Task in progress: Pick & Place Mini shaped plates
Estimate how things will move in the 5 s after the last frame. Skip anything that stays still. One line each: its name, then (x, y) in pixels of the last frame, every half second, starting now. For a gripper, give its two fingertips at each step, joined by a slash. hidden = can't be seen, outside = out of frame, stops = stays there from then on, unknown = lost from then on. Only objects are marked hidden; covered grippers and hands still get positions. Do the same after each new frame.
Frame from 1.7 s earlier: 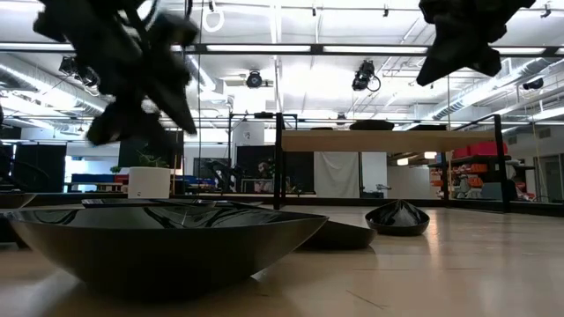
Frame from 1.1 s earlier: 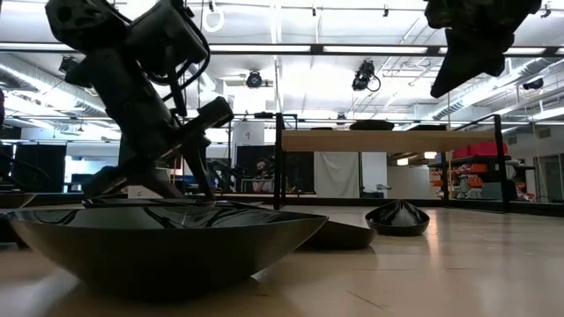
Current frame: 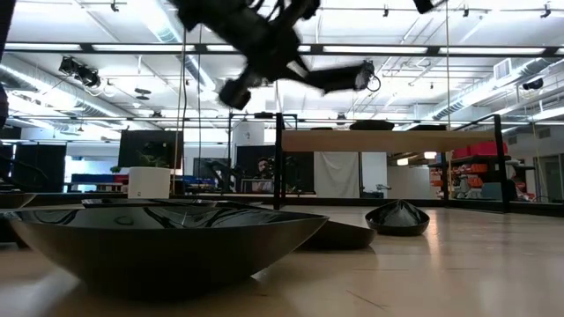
black rectangular mini plate: (337, 78) (386, 59) (388, 57) (417, 53) (451, 48) (436, 59) (427, 112) (426, 125) stops
robot's left gripper: (319, 89)/(319, 89) (368, 75)/(369, 73) (371, 72)/(371, 70) (377, 68)/(379, 63) (370, 66)/(378, 49) (383, 40)/(391, 21) (382, 44)/(390, 27) stops
robot's right gripper: outside (445, 30)/(411, 29) (421, 64)/(409, 62) (434, 49)/(432, 49) (480, 33)/(479, 33) (438, 61)/(438, 61) (427, 118)/(427, 117) (428, 123)/(424, 120) (438, 108)/(437, 107) (440, 126)/(440, 126) (441, 134)/(442, 134)

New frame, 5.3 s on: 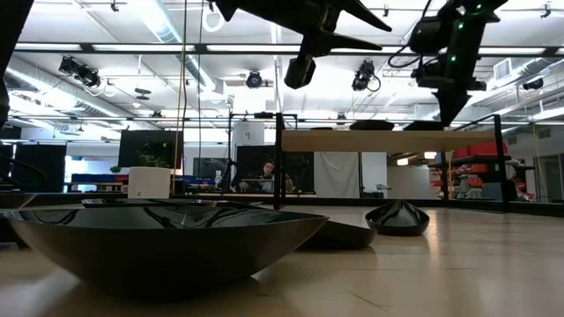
black oval mini plate: (148, 210) (148, 210) (148, 210) (148, 210) (148, 210) (145, 210) (145, 211) (144, 211) (143, 211) (180, 208) (279, 122)
black elongated mini plate: (310, 230) (310, 230) (310, 230) (310, 230) (310, 230) (310, 230) (310, 230) (310, 230) (310, 230) (313, 230) (325, 231)
robot's left gripper: (382, 47)/(389, 30) (382, 46)/(389, 29) (373, 14)/outside (220, 66)/(228, 51) (99, 156)/(132, 133) (124, 207)/(147, 196) (124, 192)/(153, 179) (133, 198)/(155, 191) (145, 207)/(160, 201) (157, 206)/(158, 206) (247, 126)/(247, 126)
robot's right gripper: (445, 127)/(445, 127) (446, 126)/(446, 126) (453, 114)/(453, 114) (448, 67)/(448, 67) (424, 59)/(424, 60) (403, 62)/(403, 63) (392, 52)/(392, 53) (391, 50)/(391, 50) (390, 50)/(390, 50) (390, 50)/(390, 51) (398, 63)/(398, 66)

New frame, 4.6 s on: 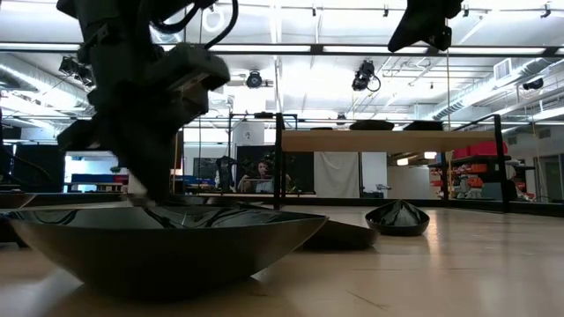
black oval mini plate: (188, 208) (301, 100) (326, 70) (326, 70) (328, 70) (320, 80) (321, 85) (315, 111) (308, 201) (309, 204) (310, 206)
black elongated mini plate: (314, 230) (328, 232) stops
robot's left gripper: (161, 202)/(161, 202) (267, 109)/(267, 109) (300, 75)/(300, 75) (300, 75)/(300, 75) (300, 74)/(300, 74) (291, 81)/(291, 81) (294, 79)/(294, 79) (303, 74)/(310, 65) (268, 97)/(283, 84) (169, 128)/(189, 115) (123, 110)/(139, 96)
robot's right gripper: (390, 50)/(390, 51) (399, 57)/(400, 62) (343, 30)/(348, 56) (331, 66)/(334, 78) (327, 63)/(330, 76) (329, 68)/(331, 77) (331, 73)/(331, 74) (356, 119)/(356, 119) (361, 118)/(362, 119) (350, 133)/(358, 149) (328, 193)/(344, 203)

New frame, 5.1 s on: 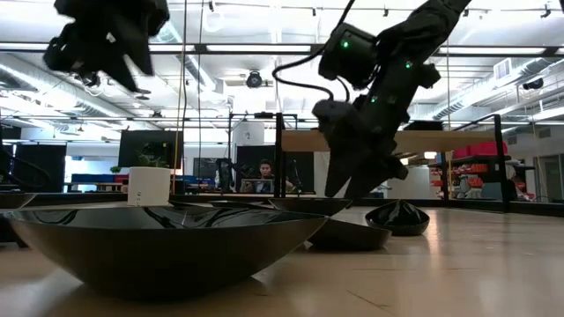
black oval mini plate: (310, 207) (300, 207) (296, 207) (296, 207) (291, 200) (296, 161) (349, 54) (369, 99) (369, 120) stops
robot's left gripper: (133, 97)/(147, 81) (153, 82)/(158, 66) (150, 81)/(149, 66) (165, 83)/(165, 71) (165, 83)/(165, 71) (166, 83)/(165, 71) (176, 81)/(176, 69) (179, 83)/(180, 71) (185, 84)/(187, 73) stops
robot's right gripper: (327, 196)/(344, 207) (318, 175)/(334, 192) (328, 185)/(346, 198) (313, 195)/(330, 206) (313, 203)/(318, 206) (319, 164)/(320, 164) (373, 59)/(373, 59) (391, 107)/(391, 107) (385, 117)/(386, 118) (368, 93)/(381, 104) outside/(359, 9)

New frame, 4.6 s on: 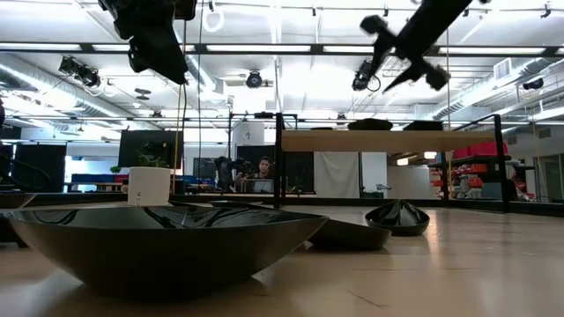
black teardrop mini plate: (397, 218) (397, 218) (397, 218) (398, 219) (386, 189) (320, 60) (319, 90) (321, 117) (321, 125) stops
robot's right gripper: (368, 82)/(382, 94) outside (402, 120)/(410, 128) (403, 207)/(429, 219) (404, 207)/(405, 208) (333, 59)/(333, 59) (330, 91)/(330, 91) (331, 113)/(331, 113) (328, 117)/(334, 120) (314, 107)/(319, 110) (324, 124)/(324, 124)

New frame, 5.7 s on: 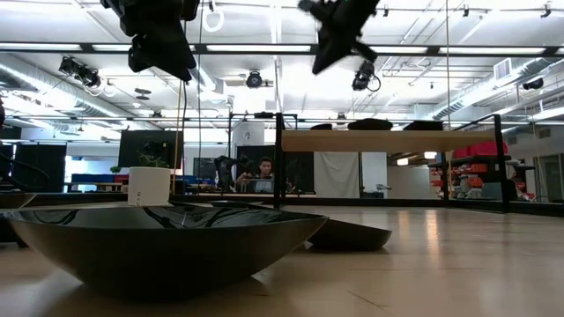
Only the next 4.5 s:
black square mini plate: (236, 208) (236, 208) (236, 208) (236, 208) (235, 208) (232, 208) (230, 208) (231, 208) (244, 167) (276, 60)
robot's left gripper: (190, 80)/(194, 68) (189, 80)/(192, 68) (211, 133)/(213, 124) (210, 201)/(220, 196) (220, 203)/(225, 201) (229, 192)/(229, 192) (209, 200)/(220, 195) (216, 209)/(224, 206) (229, 177)/(230, 177) (257, 65)/(258, 64)
robot's right gripper: (314, 75)/(315, 75) (310, 2)/(311, 3) outside outside outside outside outside outside outside outside

